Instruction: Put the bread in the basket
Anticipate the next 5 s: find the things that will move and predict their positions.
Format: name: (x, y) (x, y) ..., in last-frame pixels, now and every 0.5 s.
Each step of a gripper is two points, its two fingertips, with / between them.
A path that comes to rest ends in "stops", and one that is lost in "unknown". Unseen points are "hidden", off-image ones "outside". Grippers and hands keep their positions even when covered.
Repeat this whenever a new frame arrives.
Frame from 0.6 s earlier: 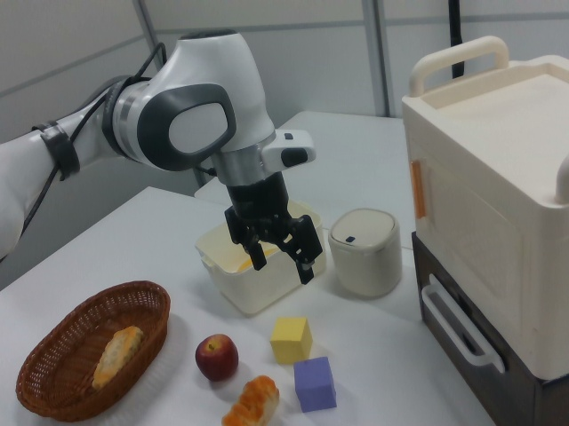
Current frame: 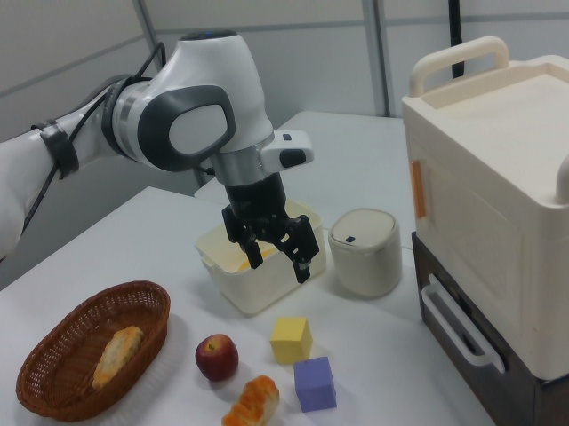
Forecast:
gripper: (303, 279)/(260, 266) (302, 279)/(259, 267) (300, 281)/(257, 268) (298, 280)/(254, 267) (276, 308)/(232, 291) (276, 366)/(233, 345) (274, 403)/(232, 382) (270, 406)/(232, 387) (272, 406)/(238, 388) (267, 408)/(243, 395) (256, 404)/(253, 402)

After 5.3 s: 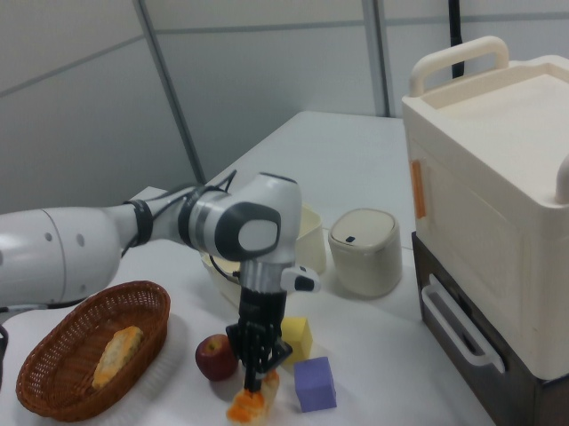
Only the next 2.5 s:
golden ridged bread roll: (253, 398) (202, 345) (152, 306) (111, 333) (87, 341) (78, 342)
gripper: (255, 392)/(252, 391) (222, 338)/(220, 337) (146, 288)/(143, 287) (84, 281)/(71, 278) (165, 257)/(130, 248) (277, 275)/(235, 260)

